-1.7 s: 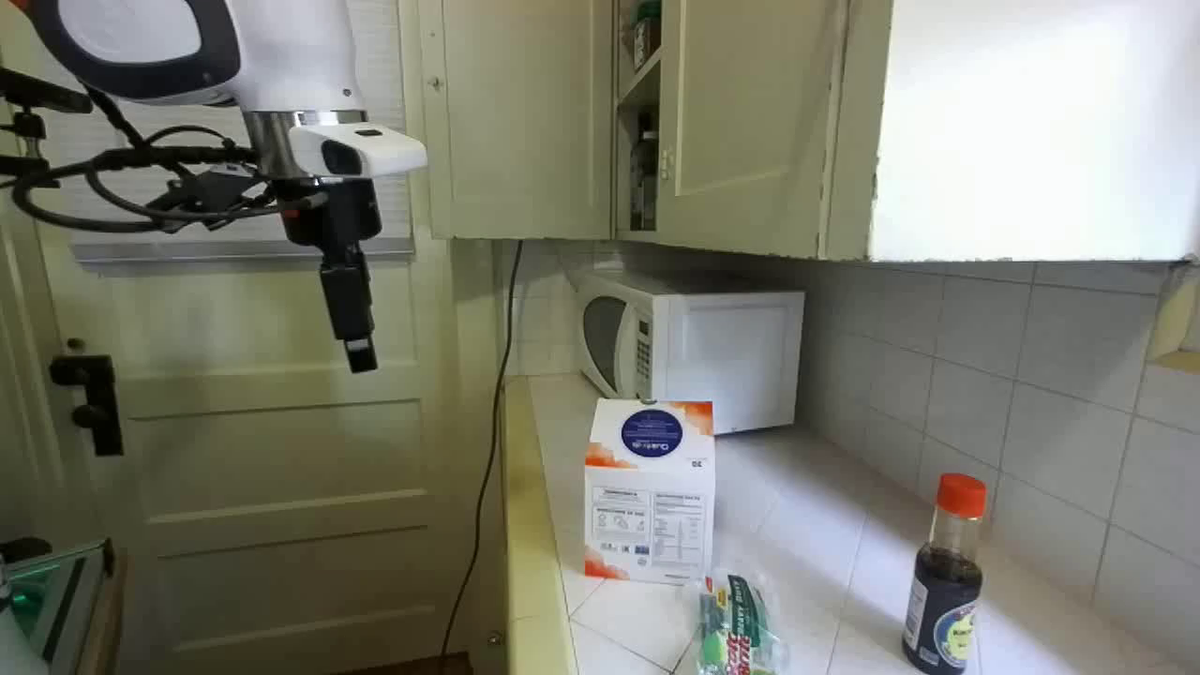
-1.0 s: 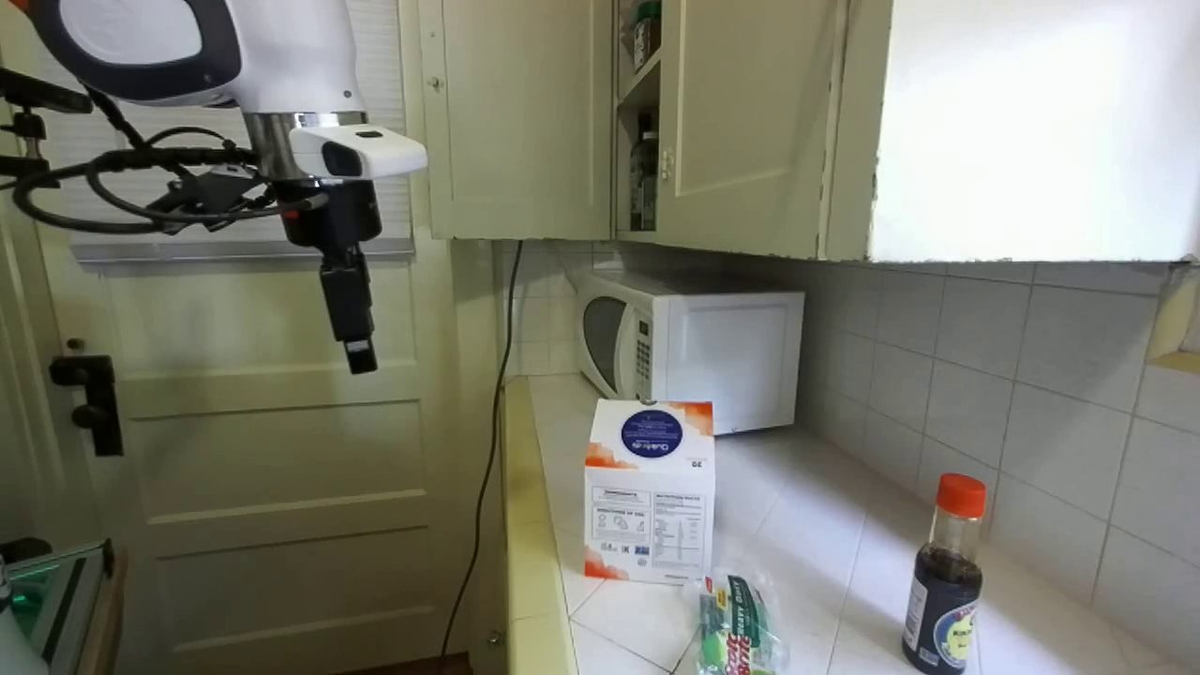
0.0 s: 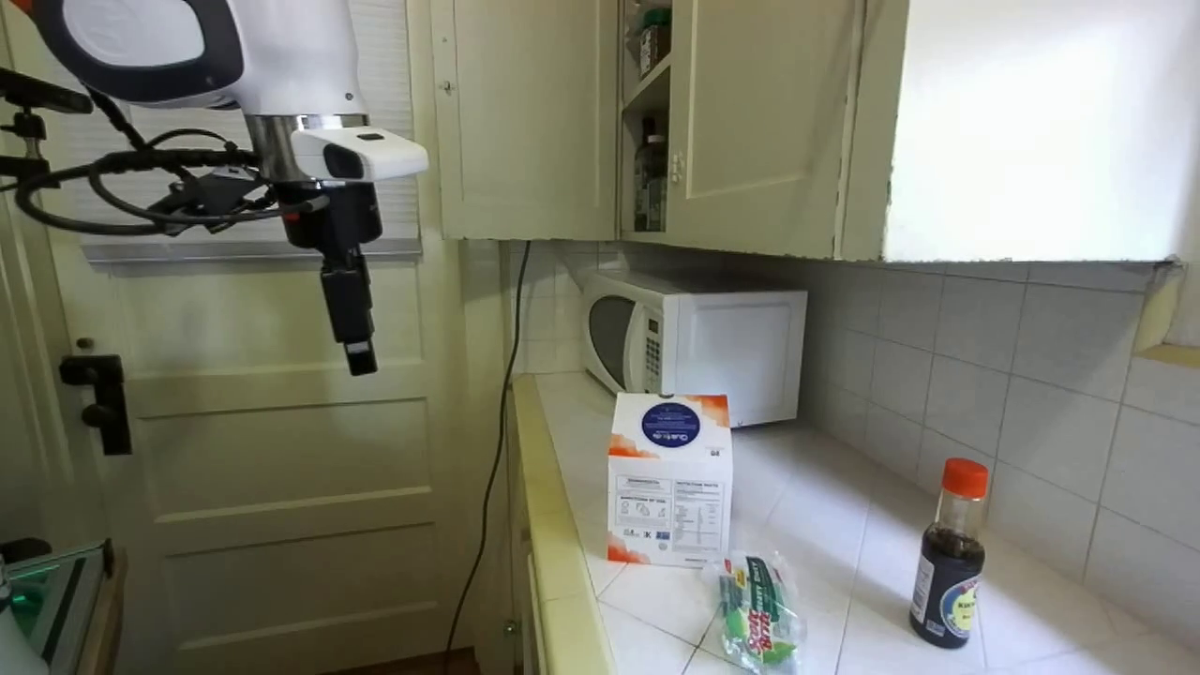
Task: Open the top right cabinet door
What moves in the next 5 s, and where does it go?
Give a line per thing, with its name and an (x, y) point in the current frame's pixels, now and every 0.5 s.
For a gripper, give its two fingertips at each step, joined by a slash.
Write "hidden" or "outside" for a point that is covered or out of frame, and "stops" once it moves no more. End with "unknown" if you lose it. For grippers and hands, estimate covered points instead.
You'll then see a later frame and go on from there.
black robot gripper: (366, 373)/(358, 366) (437, 283)/(420, 284) (509, 192)/(481, 202) (566, 120)/(531, 137) outside outside outside outside outside outside outside

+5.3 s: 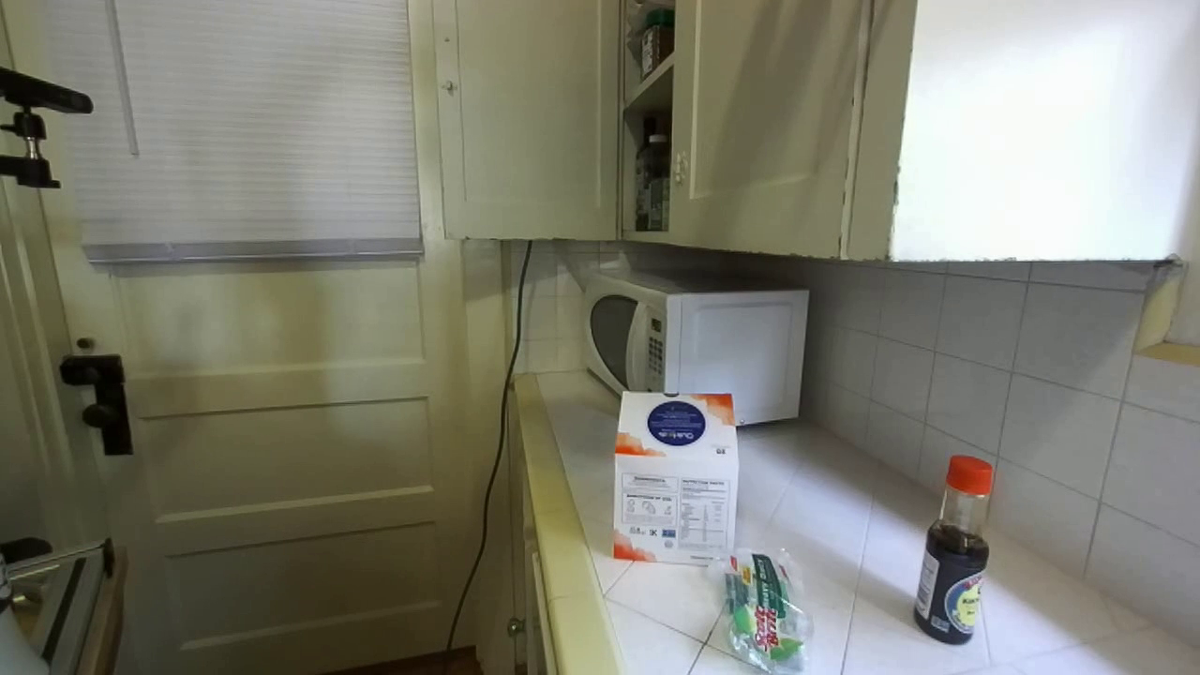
cream cabinet door: (763, 122) (763, 122) (756, 122) (710, 122) (647, 122) (622, 122) (619, 122) (617, 122) (612, 122) (596, 122) (571, 122)

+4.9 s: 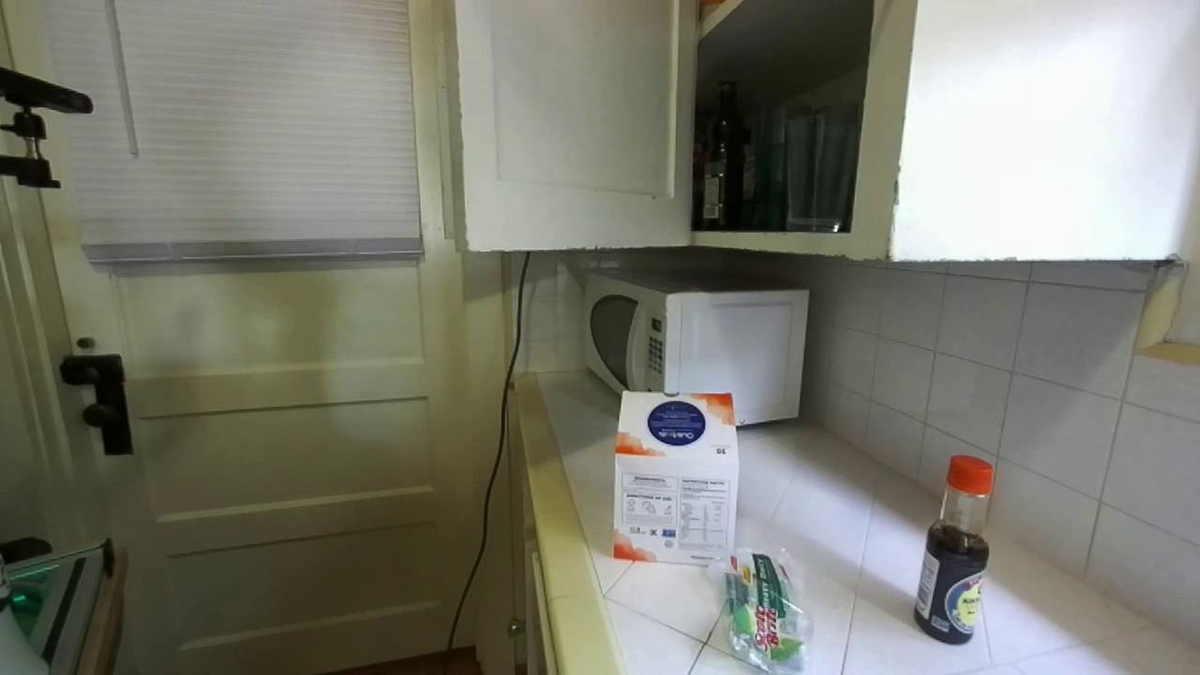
cream cabinet door: (576, 122) (560, 122) (557, 121) (547, 120) stops

